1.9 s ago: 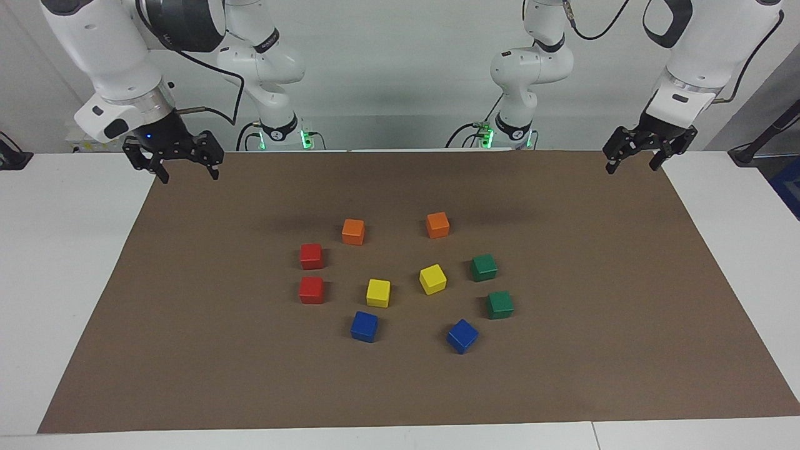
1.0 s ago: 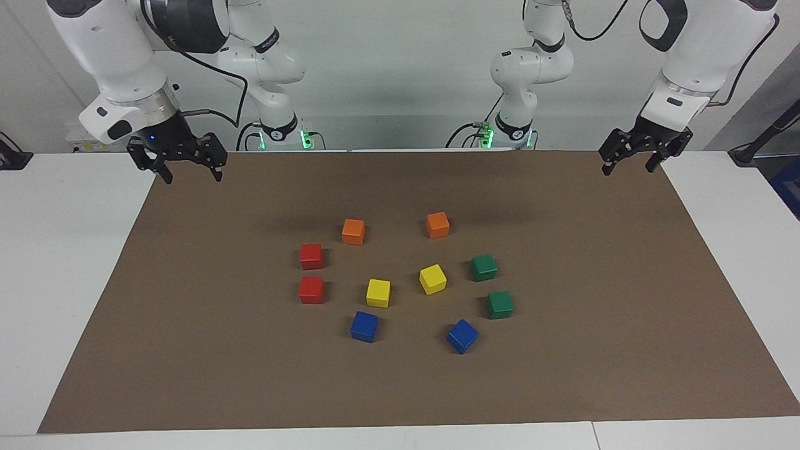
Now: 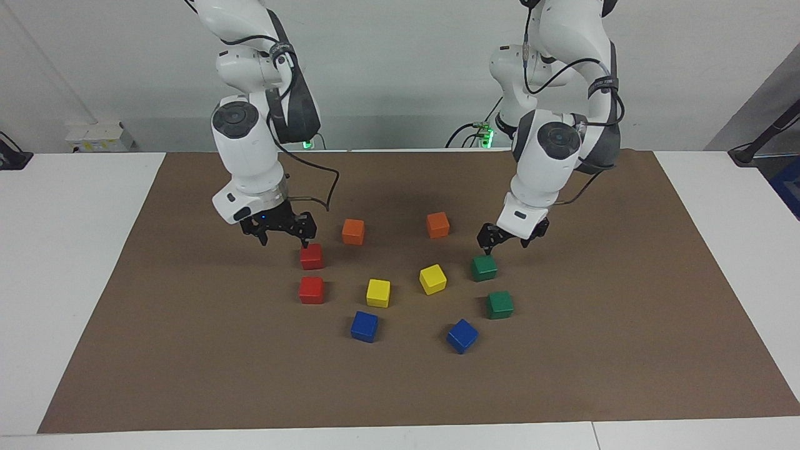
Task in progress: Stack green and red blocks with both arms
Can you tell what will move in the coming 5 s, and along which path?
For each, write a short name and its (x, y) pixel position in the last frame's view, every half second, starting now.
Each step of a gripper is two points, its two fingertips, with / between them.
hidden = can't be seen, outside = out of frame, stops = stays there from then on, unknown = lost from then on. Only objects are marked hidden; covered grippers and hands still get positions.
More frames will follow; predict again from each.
red block: (311, 256) (311, 256) (311, 256) (311, 256) (302, 257) (257, 262) (229, 276) (214, 281) stops
green block: (484, 267) (484, 267) (484, 267) (484, 267) (484, 267) (499, 266) (580, 256) (625, 255) (626, 260) (619, 262) (619, 262)
robot's left gripper: (490, 252)/(523, 245) (473, 269)/(505, 261) (472, 272)/(504, 265) (470, 275)/(502, 268) (472, 277)/(498, 272) (479, 278)/(498, 275) (570, 264)/(590, 263) (619, 259)/(639, 260) (617, 267)/(636, 267) stops
robot's right gripper: (266, 243)/(304, 246) (283, 249)/(319, 251) (288, 250)/(322, 252) (294, 251)/(327, 253) (300, 254)/(319, 254) (235, 262)/(258, 260) (205, 279)/(227, 277) (203, 278)/(225, 276) (205, 276)/(226, 274) (206, 277)/(227, 275) (192, 273)/(230, 269)

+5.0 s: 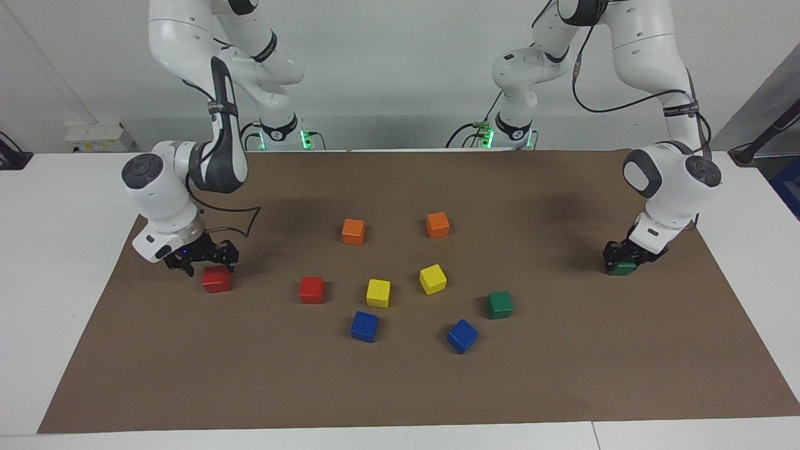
red block: (311, 290) (311, 290) (311, 290) (311, 290) (309, 291) (281, 281) (220, 273) (197, 270) (203, 268) stops
green block: (499, 305) (499, 305) (499, 305) (499, 305) (499, 305) (499, 305) (503, 305) (558, 291) (625, 268) (637, 259) (633, 256)
robot's left gripper: (611, 269)/(632, 269) (617, 268)/(652, 268) (538, 279)/(576, 279) (497, 299)/(532, 298) (488, 304)/(523, 302) (484, 312)/(519, 310) (495, 314)/(515, 314) (539, 304)/(560, 302) (626, 272)/(648, 274) (627, 263)/(647, 267) (622, 261)/(642, 264)
robot's right gripper: (194, 274)/(230, 270) (219, 259)/(259, 258) (279, 273)/(316, 276) (291, 286)/(326, 290) (296, 288)/(325, 291) (284, 281)/(305, 282) (202, 272)/(226, 269) (186, 270)/(209, 268) (196, 268)/(218, 265) stops

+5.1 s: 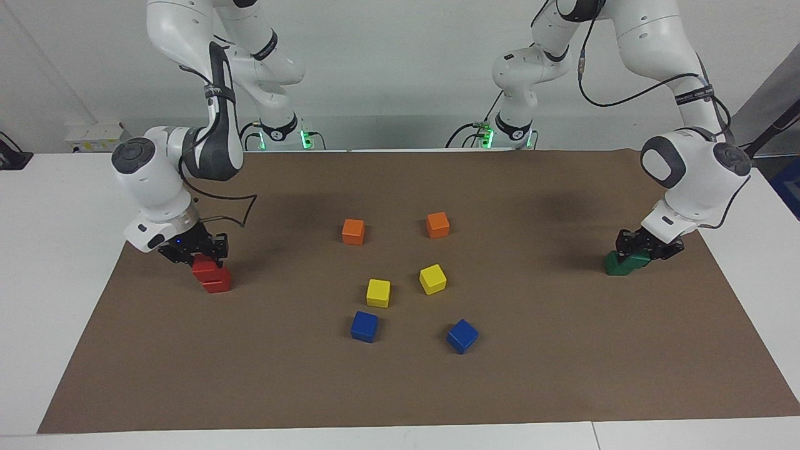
robot's left gripper: (622, 261)/(643, 264) (623, 260)/(643, 262) (616, 261)/(636, 264) (612, 259)/(646, 263) (619, 256)/(655, 261) (638, 239)/(677, 243) (633, 211)/(672, 212) (638, 184)/(677, 183) (632, 168)/(671, 167) (616, 159)/(656, 158) (615, 159)/(656, 158)
robot's right gripper: (197, 268)/(219, 265) (198, 269)/(220, 267) (199, 269)/(221, 267) (199, 270)/(221, 268) (199, 271)/(221, 268) (199, 271)/(221, 268) (190, 269)/(228, 265) (183, 263)/(223, 259) (164, 194)/(208, 190) (158, 163)/(205, 160) (158, 176)/(205, 172)

